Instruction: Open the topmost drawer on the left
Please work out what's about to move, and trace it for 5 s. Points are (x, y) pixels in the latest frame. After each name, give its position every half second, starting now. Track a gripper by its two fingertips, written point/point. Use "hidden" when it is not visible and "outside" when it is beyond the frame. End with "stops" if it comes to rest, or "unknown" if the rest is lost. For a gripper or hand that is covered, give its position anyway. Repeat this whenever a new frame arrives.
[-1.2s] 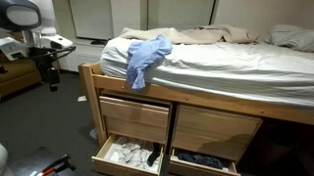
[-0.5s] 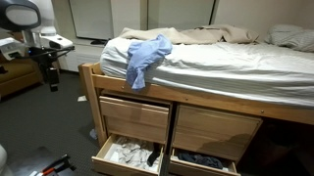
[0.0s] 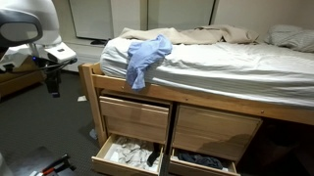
gripper: (59, 96)/(59, 83) (60, 93)/(61, 80) (85, 97)/(85, 86) (84, 105)/(85, 93) (92, 102)/(93, 90) (92, 104)/(93, 92) (95, 118)/(97, 107) (102, 119)/(103, 108) (111, 110)/(112, 99) (119, 103)/(119, 93) (120, 104)/(121, 94)

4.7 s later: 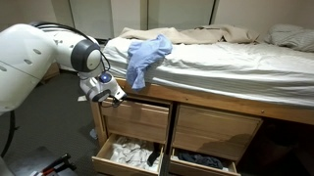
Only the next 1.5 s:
gripper: (119, 102)/(119, 92) (121, 107)/(121, 97) (122, 108)/(123, 99) (126, 108)/(127, 99)

